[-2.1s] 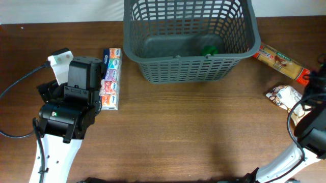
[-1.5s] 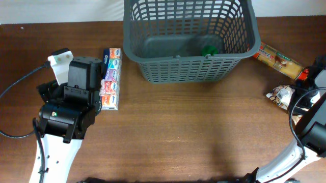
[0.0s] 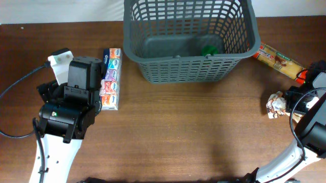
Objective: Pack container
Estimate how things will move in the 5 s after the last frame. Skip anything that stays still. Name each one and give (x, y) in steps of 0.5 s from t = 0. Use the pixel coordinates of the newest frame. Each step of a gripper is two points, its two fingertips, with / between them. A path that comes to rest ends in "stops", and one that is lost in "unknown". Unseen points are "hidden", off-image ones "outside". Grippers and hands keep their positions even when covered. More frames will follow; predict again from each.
brown and white snack bag: (291, 107) (299, 99) hidden (239, 2) (220, 20) (219, 28) (213, 37) (206, 47) stops
robot's right gripper: (286, 110)/(286, 110) outside outside outside (218, 17)/(218, 17) (218, 27)/(218, 27) (213, 28)/(226, 31) (214, 21)/(228, 25) (253, 1)/(286, 5) (309, 4)/outside (319, 56)/(322, 82)

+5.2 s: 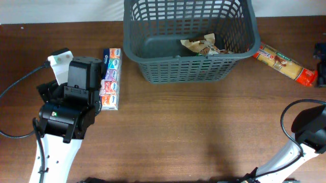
robot's right gripper: (312, 59)/(314, 84) (308, 50)/(303, 73) (293, 59)/(288, 79) (290, 42)/(299, 63) (300, 56)/(320, 71) (287, 59)/(310, 58) (287, 55)/(309, 47) (279, 76)/(296, 66) (282, 75)/(300, 65) (280, 75)/(297, 65) (278, 73)/(294, 64)

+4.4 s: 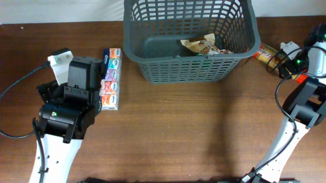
brown and white snack bag: (206, 47) (206, 47) (206, 47) (206, 47) (206, 47) (206, 47) (206, 47) (206, 47) (205, 46) (203, 44) (200, 41)
red and yellow spaghetti pack: (281, 63) (280, 63) (281, 59) (282, 49) (303, 32) (323, 5) (249, 1) (224, 13) (220, 22) (219, 29) (218, 34)
robot's right gripper: (281, 76)/(298, 65) (278, 74)/(294, 64) (287, 66)/(287, 66) (284, 63)/(285, 63) (302, 23)/(303, 23) outside outside (223, 14)/(224, 14) (222, 29)/(222, 29) (215, 49)/(222, 50) (208, 45)/(229, 45)

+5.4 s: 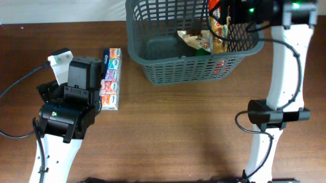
robot's left gripper: (48, 86)/(80, 72) (48, 86)/(80, 72) (48, 86)/(80, 72) (58, 85)/(89, 73) (82, 88)/(112, 80) (80, 70)/(109, 62) (91, 75)/(117, 72) (93, 73)/(117, 71) (97, 78)/(120, 76) (108, 83)/(130, 83) (106, 85)/(128, 84)
robot's right gripper: (213, 10)/(237, 7) (303, 4)/outside outside outside (313, 80)/outside stops

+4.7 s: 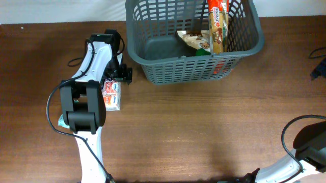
multicoloured tissue multipack: (112, 80) (112, 80) (108, 78) (90, 70) (72, 62) (91, 28) (142, 10) (164, 8) (168, 24) (170, 32) (169, 37)
robot's left gripper: (107, 84)/(129, 84) (104, 85)/(126, 84) (108, 86)/(124, 84) (113, 85)/(116, 85) (74, 69)/(77, 68) (86, 18)/(91, 17) outside outside (166, 20)/(171, 20) (169, 33)/(174, 33) (169, 42)/(174, 42)

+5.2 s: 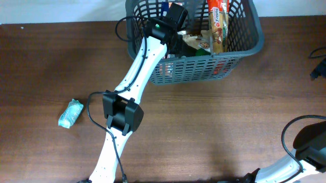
robot's left gripper: (168, 46)/(173, 46) (163, 44)/(179, 45) (142, 17)/(170, 17) (93, 20)/(126, 15) (55, 43)/(72, 17) (71, 84)/(73, 60) (56, 109)/(57, 87) (42, 77)/(64, 60) (32, 89)/(60, 83) (43, 90)/(67, 87) (63, 102)/(86, 102)

